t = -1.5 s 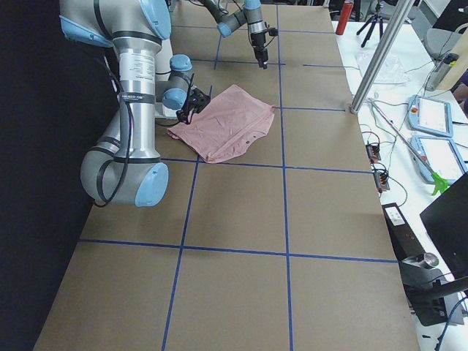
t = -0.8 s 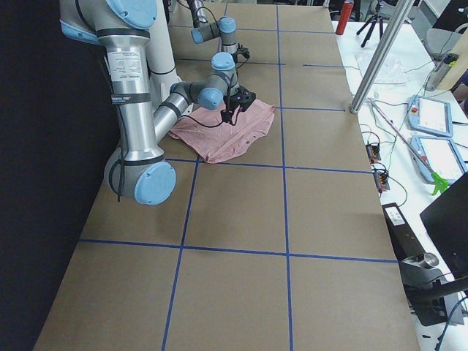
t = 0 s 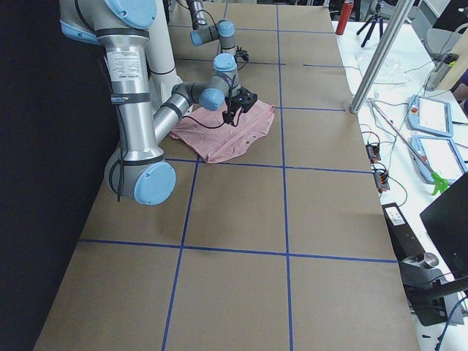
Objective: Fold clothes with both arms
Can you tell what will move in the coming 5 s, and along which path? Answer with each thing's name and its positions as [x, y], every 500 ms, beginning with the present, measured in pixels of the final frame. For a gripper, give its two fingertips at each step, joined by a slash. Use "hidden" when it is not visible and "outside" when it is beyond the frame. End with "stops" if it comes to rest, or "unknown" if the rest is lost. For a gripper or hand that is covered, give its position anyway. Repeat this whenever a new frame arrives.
pink shirt: [224, 124] [240, 118] [256, 111] [272, 105] stops
robot's left gripper: [232, 87]/[234, 89] [237, 86]/[237, 86] [271, 81]/[272, 81] [307, 78]/[307, 78] [310, 73]/[312, 75] [306, 71]/[308, 72] [305, 70]/[308, 72] [305, 70]/[308, 72] [304, 69]/[307, 70] [299, 66]/[301, 67] [259, 69]/[262, 70]
robot's right gripper: [245, 112]/[233, 125] [245, 112]/[233, 126] [245, 113]/[234, 126] [245, 110]/[234, 124] [245, 102]/[234, 114] [238, 105]/[228, 115] [237, 111]/[229, 119] [235, 114]/[228, 121] [232, 118]/[231, 118] [232, 113]/[232, 114] [231, 112]/[231, 112]

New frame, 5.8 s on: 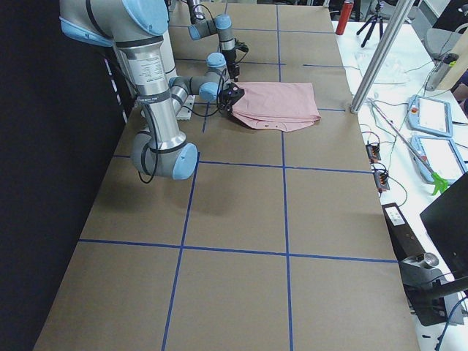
pink shirt: [275, 105] [275, 105] [275, 105] [273, 105] [264, 106] [256, 107] [257, 108] [262, 109] [266, 109] [269, 108] [273, 108]
robot's left gripper: [233, 80]/[237, 83] [230, 81]/[234, 84] [228, 82]/[232, 85] [229, 84]/[229, 84] [224, 72]/[225, 72] [222, 59]/[222, 59] [252, 67]/[252, 67] [267, 71]/[267, 72] [282, 79]/[282, 79] [303, 70]/[306, 73] [303, 55]/[304, 59]
robot's right gripper: [231, 112]/[231, 112] [231, 112]/[231, 112] [231, 112]/[231, 112] [231, 111]/[231, 112] [221, 106]/[221, 106] [219, 96]/[219, 96] [255, 98]/[254, 99] [270, 104]/[269, 105] [281, 113]/[280, 113] [308, 119]/[302, 126] [314, 127]/[304, 140]

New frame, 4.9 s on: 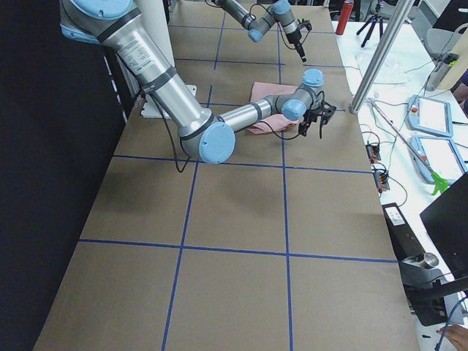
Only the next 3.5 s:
robot's left gripper: [303, 59]/[305, 62] [300, 26]/[300, 29] outside outside outside outside stops
robot's right gripper: [314, 123]/[304, 136] [310, 154]/[304, 172] [287, 176]/[285, 198] [272, 193]/[271, 216] [270, 195]/[269, 218] [269, 196]/[268, 220] stops

